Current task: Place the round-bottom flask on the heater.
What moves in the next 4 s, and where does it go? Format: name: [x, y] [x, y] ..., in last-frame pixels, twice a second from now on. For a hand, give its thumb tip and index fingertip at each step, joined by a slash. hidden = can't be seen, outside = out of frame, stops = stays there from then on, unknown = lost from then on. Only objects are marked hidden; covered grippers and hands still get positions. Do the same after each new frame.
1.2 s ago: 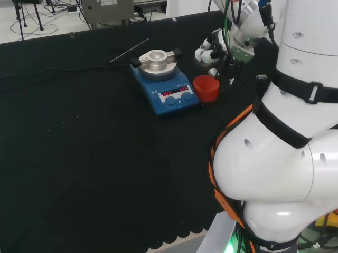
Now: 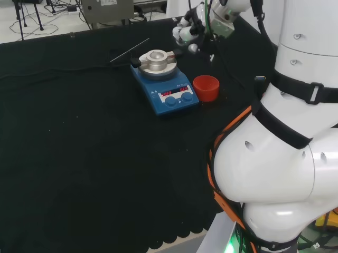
clear glass round-bottom flask: [181, 39] [166, 36] [160, 42] [158, 47] [158, 50] [158, 52] stops
five-fingered robot hand: [183, 35]/[176, 34] [167, 32]/[161, 31] [160, 37]/[153, 37] [159, 42]/[152, 42] [160, 44]/[153, 44] [160, 46]/[153, 46] stops

